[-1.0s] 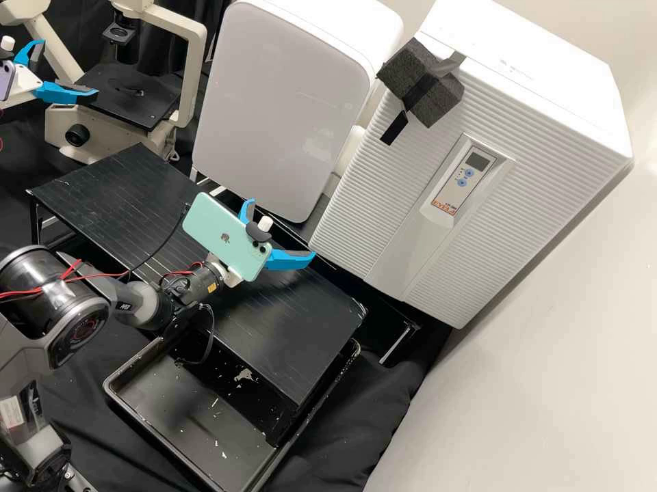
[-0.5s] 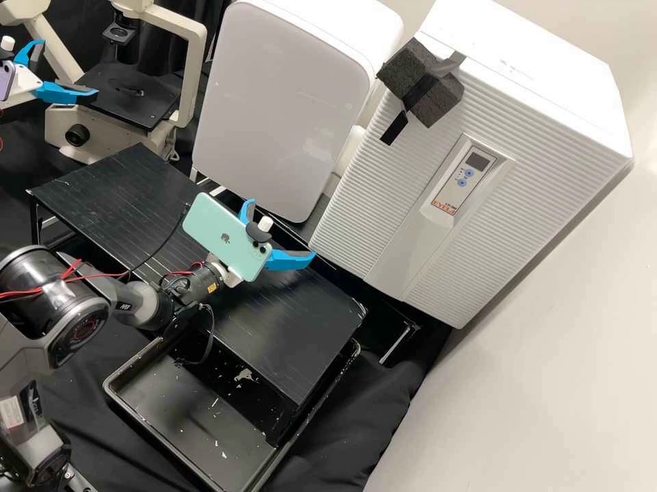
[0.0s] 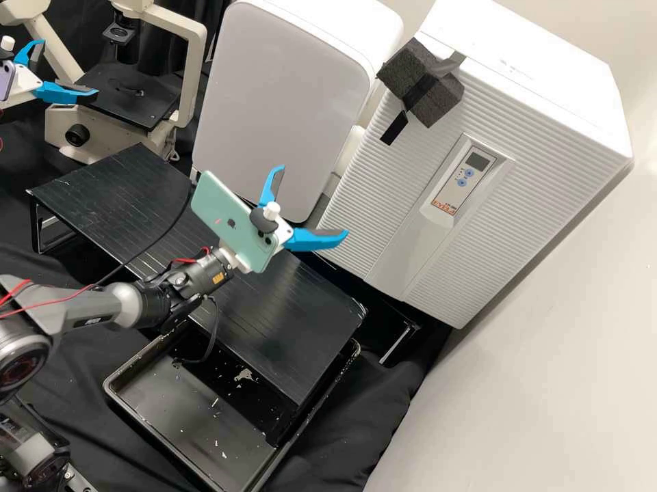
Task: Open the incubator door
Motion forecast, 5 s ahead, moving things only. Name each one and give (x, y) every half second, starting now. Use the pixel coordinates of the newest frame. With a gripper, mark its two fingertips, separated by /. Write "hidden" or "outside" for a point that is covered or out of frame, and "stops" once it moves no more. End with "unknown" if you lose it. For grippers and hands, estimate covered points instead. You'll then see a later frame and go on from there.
right gripper: (283, 166)/(348, 232) (309, 153)/(363, 221) (334, 140)/(378, 211) (349, 136)/(388, 208) (353, 138)/(390, 207) (356, 141)/(390, 202) (357, 144)/(387, 193) (357, 144)/(383, 185) (356, 145)/(379, 176) stops

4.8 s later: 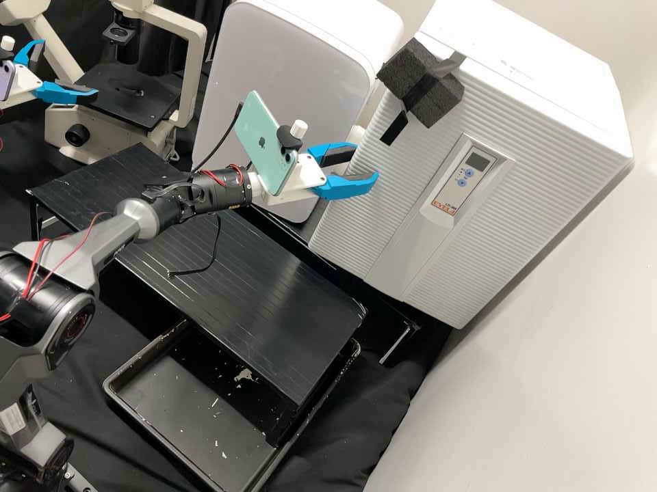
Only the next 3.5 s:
white ribbed incubator door: (460, 189) (459, 193) (458, 198) (458, 206) (464, 228) (470, 246) (474, 253) (478, 261)
right gripper: (356, 146)/(378, 173) (354, 153)/(375, 180) (352, 164)/(370, 191) (352, 182)/(366, 209) (369, 227)/(376, 254) (366, 231)/(377, 262) (331, 165)/(359, 208) (295, 99)/(340, 153)

